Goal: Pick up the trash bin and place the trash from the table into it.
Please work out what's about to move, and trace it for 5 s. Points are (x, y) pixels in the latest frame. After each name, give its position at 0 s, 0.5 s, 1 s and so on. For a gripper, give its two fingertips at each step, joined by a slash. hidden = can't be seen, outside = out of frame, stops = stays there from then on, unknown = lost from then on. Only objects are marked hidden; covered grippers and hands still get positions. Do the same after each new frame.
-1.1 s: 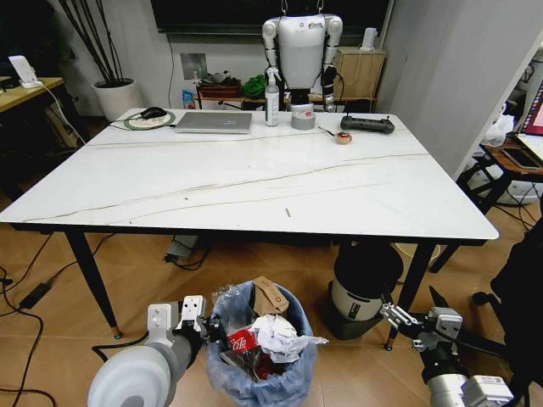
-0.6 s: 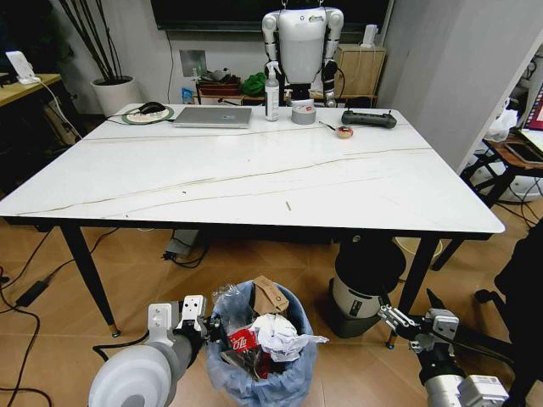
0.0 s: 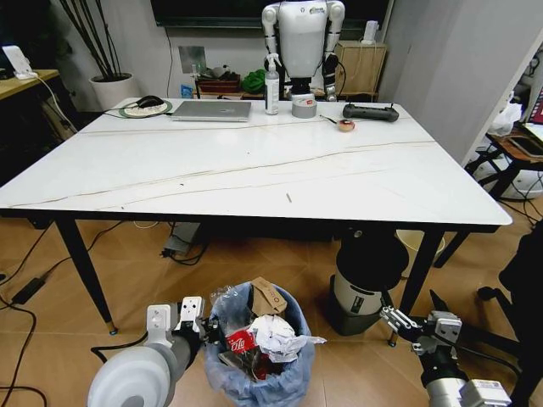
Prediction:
trash bin with blue liner: (260, 347) (259, 347) (258, 347) (257, 347) (256, 347) (256, 347) (255, 347) (255, 347) (239, 341) (224, 335) (219, 334)
robot's left gripper: (218, 319)/(218, 319) (218, 319)/(218, 319) (217, 320)/(217, 320) (217, 320)/(217, 320) (216, 320)/(216, 320) (216, 321)/(216, 321) (216, 320)/(216, 320) (215, 320)/(216, 320) (202, 319)/(202, 319) (189, 314)/(189, 314) (182, 316)/(182, 316)

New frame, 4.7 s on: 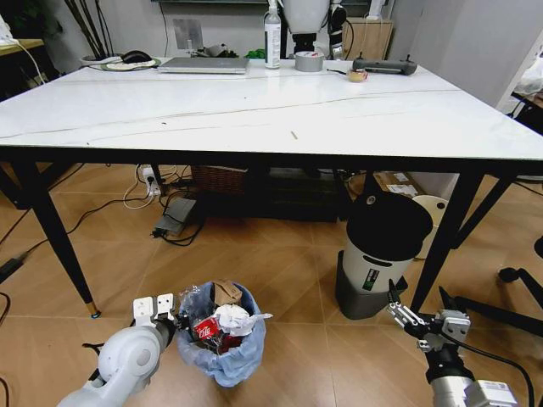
trash bin with blue liner: (221, 333) (217, 335) (212, 337) (209, 336) stops
robot's left gripper: (186, 314)/(186, 314) (182, 317)/(182, 317) (178, 321)/(178, 321) (173, 323)/(175, 323) (163, 323)/(181, 319) (152, 320)/(183, 313) (151, 312)/(184, 305) (154, 291)/(189, 284) (153, 269)/(190, 268) (136, 268)/(176, 277) (131, 268)/(172, 277)

